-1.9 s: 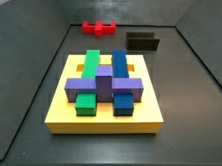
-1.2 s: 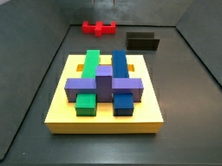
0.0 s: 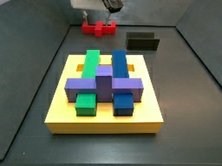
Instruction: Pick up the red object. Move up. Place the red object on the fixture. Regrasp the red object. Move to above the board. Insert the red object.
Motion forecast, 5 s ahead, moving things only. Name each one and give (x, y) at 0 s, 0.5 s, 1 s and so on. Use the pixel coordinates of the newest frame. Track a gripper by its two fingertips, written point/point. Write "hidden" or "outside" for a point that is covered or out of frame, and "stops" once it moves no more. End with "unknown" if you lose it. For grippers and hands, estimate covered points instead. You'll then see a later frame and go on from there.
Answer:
red three-pronged block: (99, 28) (99, 28) (99, 28) (97, 28) (98, 28) (97, 28) (97, 23) (99, 18) (108, 12) (118, 10) (127, 10)
robot gripper: (87, 26)/(106, 26) (87, 31)/(106, 33) (87, 34)/(104, 35) (91, 34)/(101, 35) (92, 34)/(101, 35) (92, 34)/(101, 35) (92, 29)/(101, 30) (93, 23)/(103, 24) (102, 17)/(112, 18) (112, 14)/(123, 14) (122, 13)/(133, 14)

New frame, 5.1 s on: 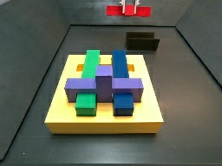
red three-pronged block: (129, 11) (135, 15) (140, 18) (145, 26) (145, 33) (145, 35) stops
robot gripper: (123, 13)/(135, 14) (130, 14)/(142, 14) (136, 16)/(148, 17) (142, 23)/(153, 24) (140, 29)/(157, 30) (138, 29)/(162, 29) (139, 28)/(164, 27) (139, 28)/(165, 27) (136, 23)/(160, 24) (142, 23)/(166, 23) (141, 26)/(166, 26)

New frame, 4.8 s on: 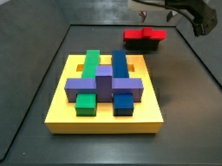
red three-pronged block: (145, 35) (145, 35) (145, 35) (145, 35) (144, 35) (143, 35) (143, 34) (148, 8) hidden hidden hidden
robot gripper: (143, 23)/(168, 22) (140, 32)/(163, 31) (136, 34)/(159, 34) (135, 35)/(157, 35) (138, 34)/(154, 34) (140, 34)/(151, 34) (140, 33)/(151, 33) (145, 7)/(158, 7) outside outside outside

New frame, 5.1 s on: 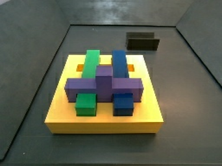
red three-pronged block: hidden hidden (111, 11) (109, 23) (110, 34) (109, 37) (107, 40) (104, 41) (106, 43) (106, 46) (105, 50)
robot gripper: outside outside (102, 0)/(121, 1) (100, 14)/(118, 14) (100, 27)/(118, 26) (100, 30)/(117, 30) (98, 33)/(116, 32) (95, 34)/(113, 34) (97, 36)/(114, 35) (98, 39)/(115, 38) (96, 43)/(113, 43)

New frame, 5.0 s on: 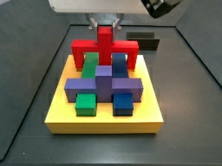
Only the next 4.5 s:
red three-pronged block: (105, 50) (105, 53) (105, 52) (106, 52) (104, 52) (105, 52) (106, 53) (105, 52) (105, 56) (105, 60)
robot gripper: (96, 43)/(113, 43) (97, 46)/(114, 46) (97, 45)/(113, 45) (98, 46)/(114, 45) (96, 46)/(113, 46) (97, 46)/(114, 45) (97, 46)/(114, 46) (97, 46)/(113, 45) (97, 50)/(113, 50) (97, 54)/(113, 54)

